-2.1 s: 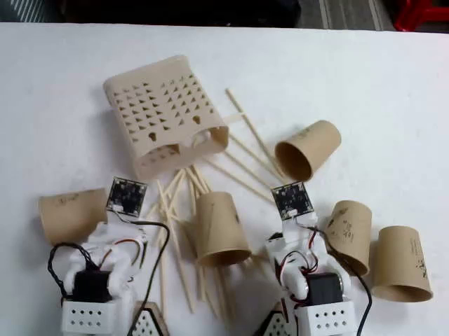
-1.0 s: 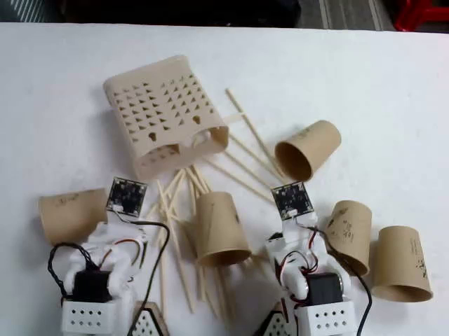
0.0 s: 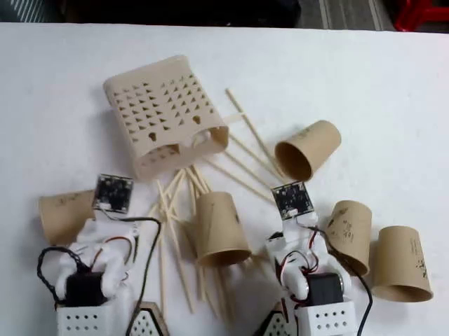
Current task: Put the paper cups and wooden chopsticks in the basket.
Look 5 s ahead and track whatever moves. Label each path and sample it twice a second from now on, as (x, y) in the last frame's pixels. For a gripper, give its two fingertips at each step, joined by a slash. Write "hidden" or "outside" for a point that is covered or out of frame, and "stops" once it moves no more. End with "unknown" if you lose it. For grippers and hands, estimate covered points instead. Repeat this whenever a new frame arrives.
beige plastic basket: (166, 118) (166, 118) (166, 118) (166, 118) (166, 118) (166, 114) (174, 110) (179, 94) (180, 95) (179, 102) (179, 108)
left gripper: (114, 234)/(105, 232) (100, 232)/(91, 232) stops
right gripper: (283, 231)/(292, 229) (284, 182)/(302, 173) (252, 148)/(276, 131) (217, 133)/(246, 112) (210, 134)/(243, 110) (211, 125)/(233, 114) (216, 110)/(230, 105) (223, 86)/(235, 83) (224, 87)/(236, 83) (224, 94)/(235, 91) (227, 104)/(238, 100)

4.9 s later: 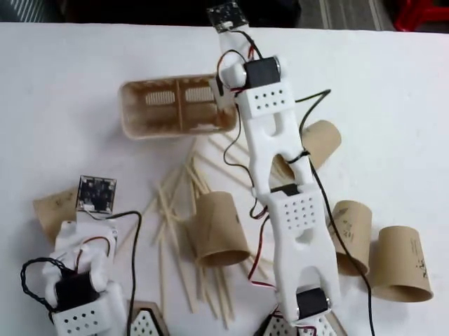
beige plastic basket: (178, 106) (182, 115) (187, 124) (181, 103) (180, 100) (180, 98) stops
brown paper cup: (308, 150) (308, 150) (308, 150) (308, 150) (308, 150) (308, 150) (308, 150) (304, 121) (300, 92) (289, 67) (248, 62)
brown paper cup: (220, 230) (220, 230) (218, 230) (206, 228) (205, 230) (205, 232) stops
wooden chopstick: (192, 132) hidden (191, 150) stops
wooden chopstick: (253, 167) (254, 170) (260, 176) stops
wooden chopstick: (257, 161) (257, 169) (253, 183) stops
right gripper: (227, 102)/(237, 99) (231, 111)/(241, 107) (234, 115)/(243, 111) (220, 79)/(236, 74) (246, 106)/(265, 98) (272, 134)/(293, 121) (297, 161)/(321, 145) (306, 129)/(325, 118) (314, 97)/(328, 91) (313, 70)/(323, 68) (270, 63)/(279, 61)

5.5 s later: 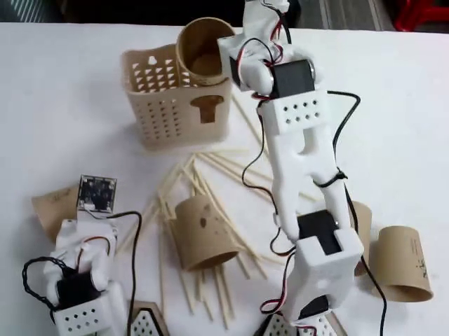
brown paper cup: (206, 56) (205, 62) (205, 69) stops
brown paper cup: (347, 237) (347, 237) (347, 237) (347, 237) (347, 237) (347, 237) (347, 237) (347, 235) (330, 224) (313, 196) (302, 186)
left gripper: (99, 232)/(91, 232) (99, 232)/(91, 232) (99, 232)/(91, 232) (99, 232)/(91, 232) (99, 232)/(91, 232) (99, 232)/(91, 232) (99, 232)/(91, 232) (99, 232)/(91, 232) (97, 228)/(87, 228) (90, 211)/(71, 211) (78, 196)/(50, 198)
right gripper: (227, 57)/(236, 54) (266, 105)/(283, 101) (306, 154)/(329, 148) (335, 214)/(358, 209) (334, 245)/(358, 233) (335, 260)/(358, 245) (335, 268)/(354, 252) (343, 256)/(349, 249) (336, 235)/(343, 230) (330, 204)/(338, 201) (324, 190)/(332, 190)

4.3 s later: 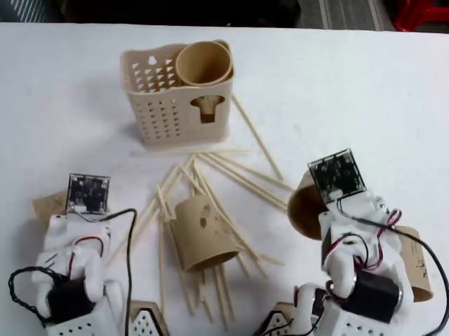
brown paper cup: (320, 203) (304, 186) (300, 187) (295, 188) (295, 188) (295, 188) (295, 190) (300, 177) (263, 129) (228, 75) (210, 56)
brown paper cup: (69, 213) (72, 213) (72, 212) (73, 212) (72, 209) (92, 197) (97, 177) (107, 175) (104, 175) (100, 176) (100, 177)
left gripper: (94, 223)/(81, 223) (83, 192)/(56, 193) (70, 202)/(40, 206) (56, 211)/(25, 218) (53, 212)/(38, 216) (72, 201)/(64, 203) (87, 187)/(80, 187) (99, 186)/(92, 186) (100, 188)/(93, 188) (99, 191)/(92, 190) (99, 192)/(92, 191)
right gripper: (333, 213)/(340, 209) (326, 190)/(334, 190) (321, 190)/(329, 190) (316, 190)/(325, 190) (316, 190)/(325, 190) (316, 190)/(325, 190) (316, 193)/(324, 192) (322, 180)/(330, 180) (288, 131)/(298, 129) (254, 77)/(264, 74) (234, 57)/(244, 54)

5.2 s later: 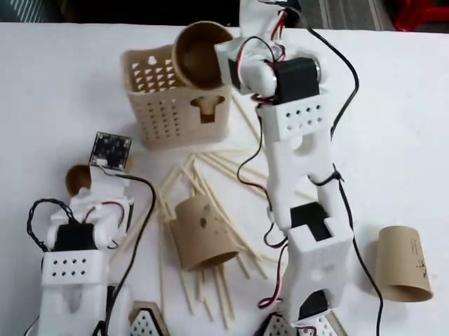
brown paper cup: (205, 57) (203, 58) (207, 58) (205, 62) (204, 66) stops
brown paper cup: (100, 177) (100, 177) (100, 177) (100, 177) (99, 176) (98, 170) (84, 150) (72, 110) (129, 62) (175, 44) (186, 48)
left gripper: (99, 192)/(92, 191) (99, 192)/(92, 191) (99, 192)/(92, 191) (99, 192)/(92, 191) (98, 190)/(91, 190) (93, 183)/(86, 183) (76, 166)/(69, 165) (68, 134)/(60, 134) (125, 91)/(117, 90) (167, 60)/(160, 56) (180, 62)/(173, 57)
right gripper: (228, 58)/(237, 55) (224, 62)/(239, 57) (205, 52)/(232, 45) (183, 27)/(214, 24) (189, 40)/(221, 36) (236, 93)/(265, 86) (285, 144)/(312, 139) (300, 176)/(323, 173) (301, 184)/(323, 181) stops

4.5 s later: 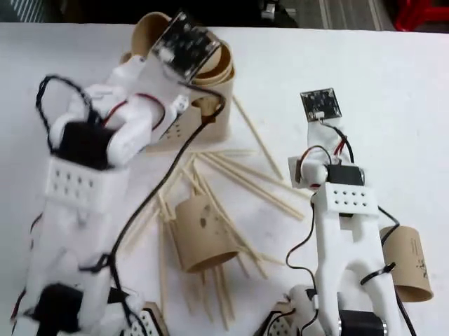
brown paper cup: (175, 44) (186, 48) (197, 53) hidden (202, 60) stops
brown paper cup: (401, 265) (401, 265) (401, 265) (401, 265) (401, 265) (401, 265) (401, 265) (402, 265) (402, 267) (395, 263) (381, 255)
left gripper: (167, 60)/(160, 56) (180, 62)/(173, 57) (194, 64)/(186, 59) (207, 64)/(191, 54) (206, 67)/(183, 49) (195, 116)/(172, 94) (192, 180)/(173, 155) (196, 221)/(183, 193) (198, 228)/(185, 198) stops
right gripper: (300, 184)/(323, 181) (298, 185)/(321, 182) (296, 186)/(319, 183) (295, 187)/(318, 183) (299, 189)/(322, 186) (332, 206)/(356, 205) (374, 243)/(398, 238) (393, 276)/(415, 264) (394, 292)/(410, 277) (388, 291)/(398, 279) (378, 279)/(386, 271)

